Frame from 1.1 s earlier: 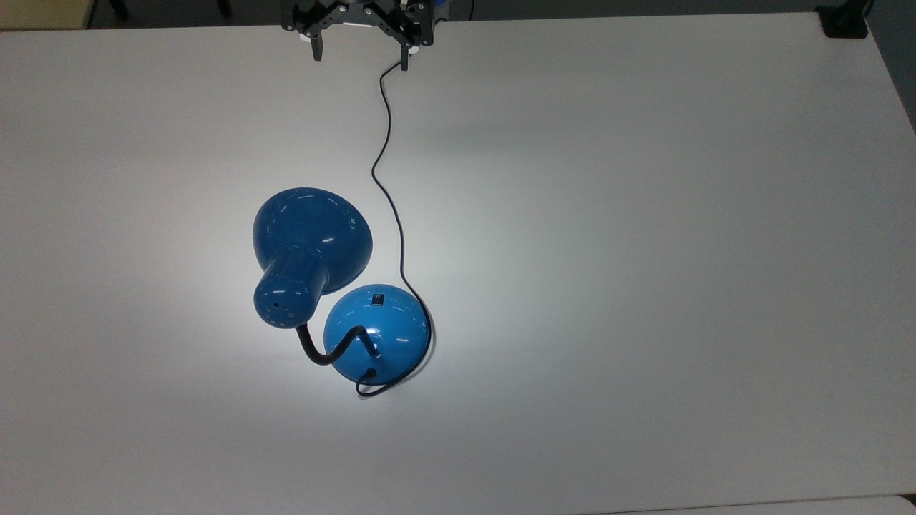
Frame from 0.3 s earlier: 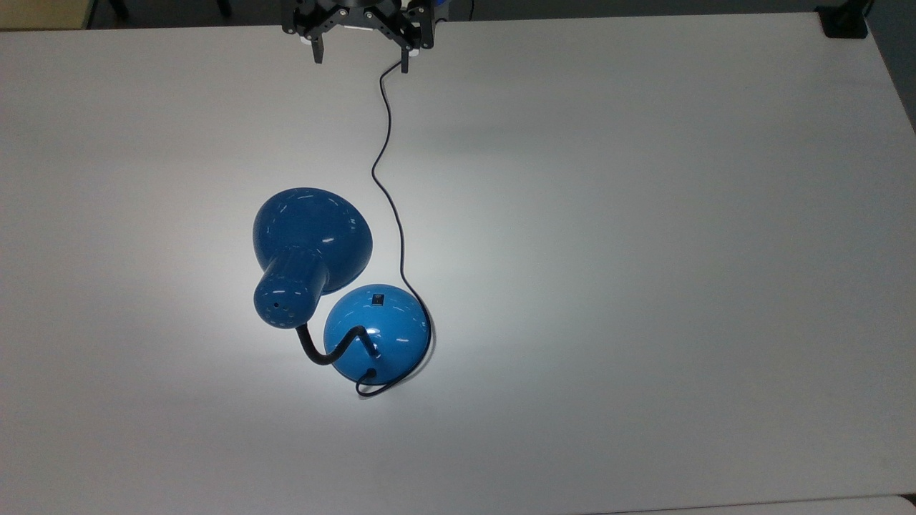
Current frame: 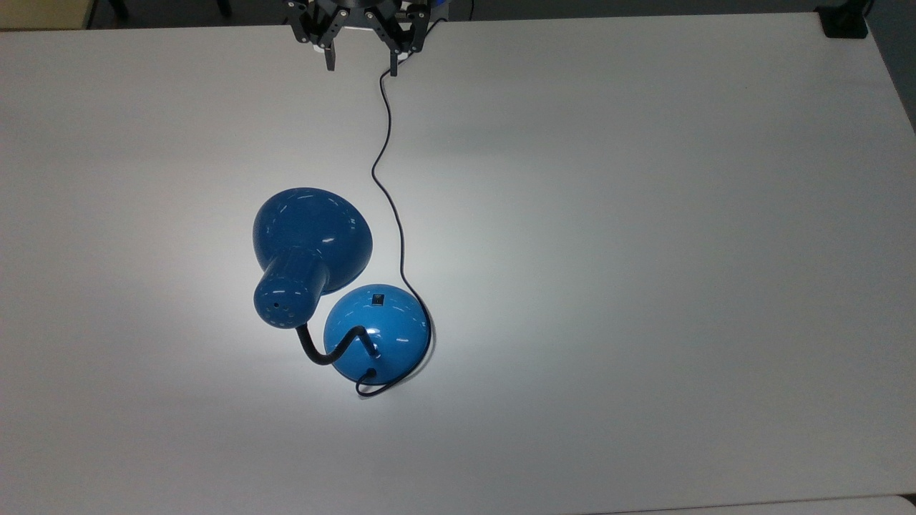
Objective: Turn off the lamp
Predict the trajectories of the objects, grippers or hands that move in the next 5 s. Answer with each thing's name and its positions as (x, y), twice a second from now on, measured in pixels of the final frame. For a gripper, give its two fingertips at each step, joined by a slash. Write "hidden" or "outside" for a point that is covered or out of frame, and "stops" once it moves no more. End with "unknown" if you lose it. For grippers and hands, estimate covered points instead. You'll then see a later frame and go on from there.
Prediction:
black robot gripper: (331, 69)/(394, 74) (359, 80)/(367, 80) (364, 135)/(371, 135) (367, 217)/(372, 217) (364, 264)/(370, 264) (369, 288)/(374, 288) (372, 295)/(378, 295) (372, 292)/(378, 292) (373, 277)/(379, 277) (382, 174)/(389, 174) (376, 94)/(399, 96)

